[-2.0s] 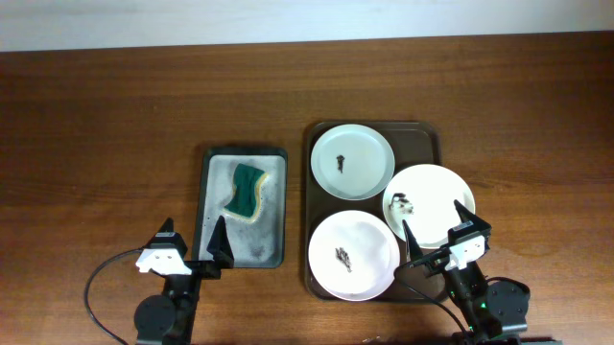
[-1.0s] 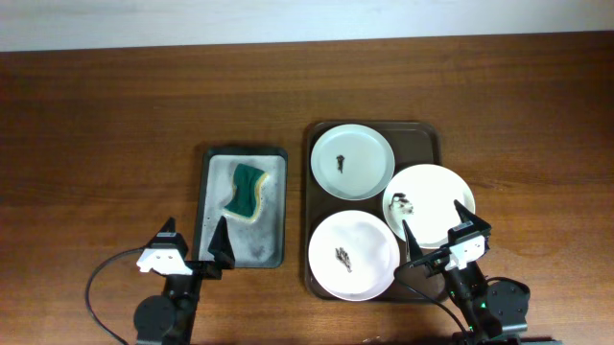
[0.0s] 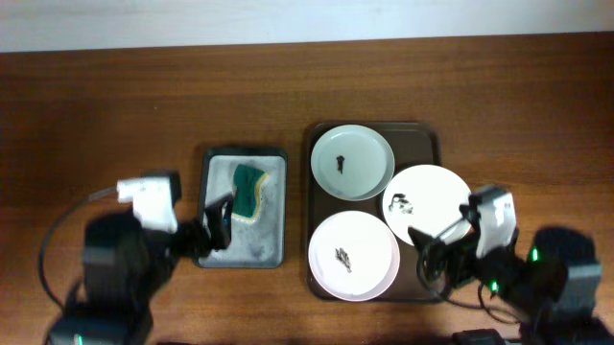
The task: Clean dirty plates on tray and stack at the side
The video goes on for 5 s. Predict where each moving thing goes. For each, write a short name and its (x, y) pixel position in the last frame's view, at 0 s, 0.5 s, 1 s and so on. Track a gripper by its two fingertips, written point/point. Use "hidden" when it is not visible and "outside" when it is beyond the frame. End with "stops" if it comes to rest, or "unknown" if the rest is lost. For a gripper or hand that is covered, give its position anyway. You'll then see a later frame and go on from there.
green and yellow sponge: (246, 193) (246, 194) (247, 200) (248, 205) (247, 212) (248, 219) (252, 197) (288, 198) (337, 219) (359, 239) (329, 233)
pale pink plate: (354, 255) (354, 255) (354, 255) (354, 255) (354, 255) (354, 255) (354, 255) (359, 246) (361, 239) stops
cream white plate: (429, 206) (429, 206) (429, 206) (429, 206) (429, 206) (429, 206) (429, 206) (434, 199) (437, 195) stops
robot's left gripper: (178, 197)/(230, 198) (232, 202)/(259, 200) (246, 217)/(249, 216) (241, 177)/(259, 175) (232, 191)/(261, 188) (251, 209)/(252, 209) (252, 191)/(252, 191) (285, 194)/(285, 194) (351, 218)/(351, 218) (368, 239)/(368, 239) (323, 225)/(323, 225)
robot's right gripper: (410, 231)/(457, 209) (383, 219)/(411, 209) (385, 229)/(410, 220) (385, 229)/(410, 220) (385, 232)/(410, 224) (394, 240)/(423, 237) (398, 240)/(417, 242) (399, 248)/(399, 248) stops

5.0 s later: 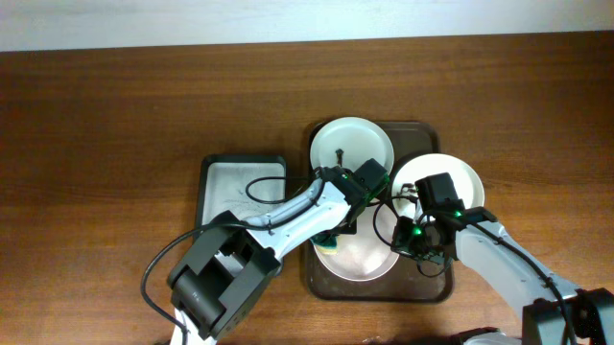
green and yellow sponge: (329, 233) (355, 224) (332, 222) (259, 206) (243, 233) stops
pale pink plate: (357, 237) (366, 232) (366, 232) (380, 222) (378, 211) (370, 206) (373, 205) (374, 204) (375, 202) (468, 176) (527, 196)
robot's left gripper: (323, 225)/(323, 225) (368, 219)/(368, 219) (327, 219)/(327, 219) (250, 195)/(250, 195) (232, 219)/(255, 213) (228, 210)/(272, 200) stops
robot's right gripper: (399, 247)/(399, 247) (406, 246)/(406, 246) (403, 245)/(404, 245) (424, 225)/(424, 225) (421, 211)/(421, 211) (411, 207)/(411, 206) (413, 206)/(413, 206) (413, 206)/(413, 206) (413, 206)/(413, 206) (495, 201)/(495, 201) (568, 233)/(568, 233)

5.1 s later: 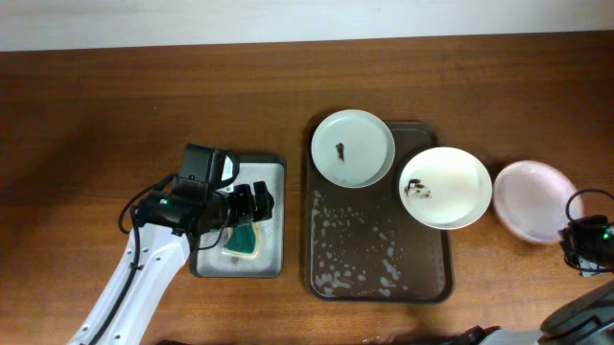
cream white plate: (445, 188) (446, 184) (451, 166) (458, 153) (442, 164) (418, 185) (400, 207) (383, 227) (380, 231) stops
robot's left gripper: (229, 210)/(272, 200) (229, 210)/(272, 200) (229, 210)/(272, 200) (229, 210)/(272, 200) (229, 210)/(272, 200) (229, 210)/(272, 200) (229, 210)/(272, 200) (221, 216)/(249, 210) (243, 239)/(247, 238) (235, 217)/(251, 215) (230, 212)/(254, 209)
robot's right gripper: (561, 231)/(564, 241) (487, 171)/(508, 182) (485, 199)/(485, 199) (458, 184)/(481, 199) (451, 189)/(463, 205) (464, 207)/(464, 207) (416, 244)/(426, 248) (429, 206)/(443, 207) (429, 211)/(442, 212) stops

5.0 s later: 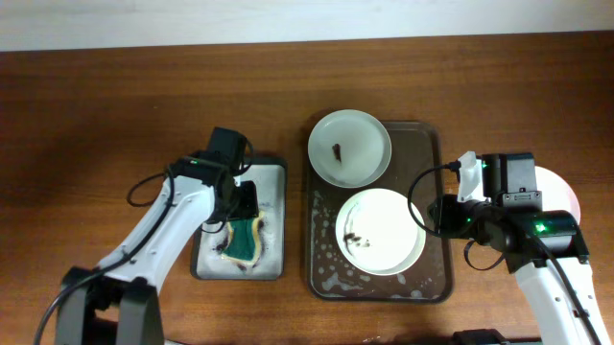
green and yellow sponge: (243, 240) (242, 240) (244, 234) (251, 216) (305, 196) (359, 211) (368, 221) (346, 210) (336, 209) (322, 209) (273, 215)
cream white plate: (380, 231) (380, 231) (380, 231) (380, 231) (383, 230) (377, 220) (376, 220) (375, 220) (376, 224) (380, 225) (397, 216)
robot's left gripper: (229, 212)/(253, 209) (248, 238)/(255, 237) (231, 232)/(252, 229) (249, 217)/(249, 217) (303, 190)/(303, 190) (375, 209)/(375, 209) (352, 211)/(352, 211) (366, 199)/(366, 199) (366, 202)/(366, 202) (323, 195)/(323, 195) (254, 194)/(254, 194)
robot's right gripper: (428, 211)/(441, 212) (428, 212)/(441, 212) (428, 212)/(441, 213) (427, 205)/(442, 207) (418, 222)/(424, 223) (415, 225)/(415, 225) (414, 228)/(414, 228) (415, 230)/(415, 230) (414, 229)/(415, 229) (421, 236)/(421, 236) (453, 217)/(454, 217)

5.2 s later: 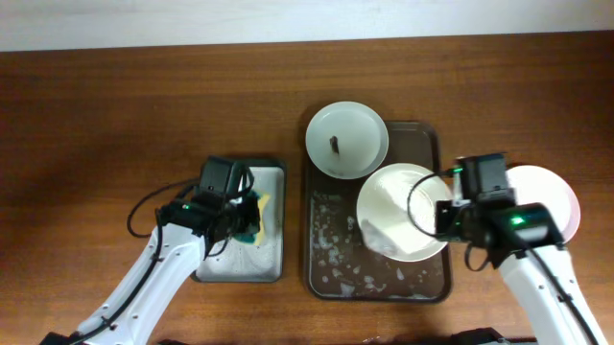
green and yellow sponge: (250, 218) (252, 234) (252, 240) stops
cream white plate: (405, 212) (380, 210) (380, 206) (387, 203) (382, 203) (400, 189) (476, 192) (537, 205) stops
pale blue plate: (346, 140) (346, 140) (346, 140) (346, 140) (346, 140) (346, 140) (346, 140) (346, 140) (346, 140) (354, 162) (370, 200)
robot's left gripper: (246, 214)/(249, 214) (231, 202)/(271, 200) (230, 203)/(275, 201) stops
robot's right gripper: (450, 218)/(450, 218) (420, 217)/(420, 217) (422, 208)/(422, 208) (426, 204)/(426, 204) (426, 204)/(426, 204) (436, 207)/(436, 207) (528, 206)/(528, 206) (542, 207)/(550, 226) (394, 150)/(412, 149) (386, 151)/(386, 151) (419, 214)/(419, 214)

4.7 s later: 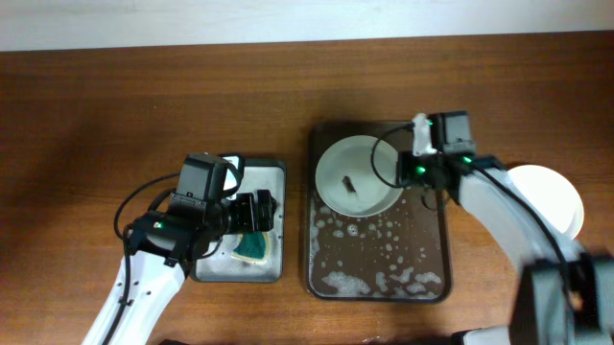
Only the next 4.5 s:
green and yellow sponge: (252, 240) (252, 240) (252, 240) (254, 238) (255, 235) (254, 230) (253, 225) (280, 220) (315, 216) (349, 211)
pale blue plate: (360, 176) (376, 216) (376, 216) (376, 216) (376, 216) (376, 216) (376, 216) (374, 214) (372, 211) (369, 209)
robot's left gripper: (229, 206)/(275, 204) (229, 206)/(275, 204) (235, 219)/(270, 218) (254, 227)/(259, 227) (258, 245)/(258, 245) (241, 223)/(262, 220) (252, 239)/(252, 239) (302, 170)/(302, 170) (379, 196)/(379, 196) (346, 205)/(346, 205)
robot's right gripper: (401, 167)/(401, 167) (411, 224)/(420, 229) (416, 211)/(433, 210) (414, 220)/(428, 220) (413, 220)/(428, 220) (413, 220)/(428, 220) (417, 207)/(428, 207) (410, 209)/(420, 211) (408, 212)/(409, 212) (407, 215)/(407, 215)

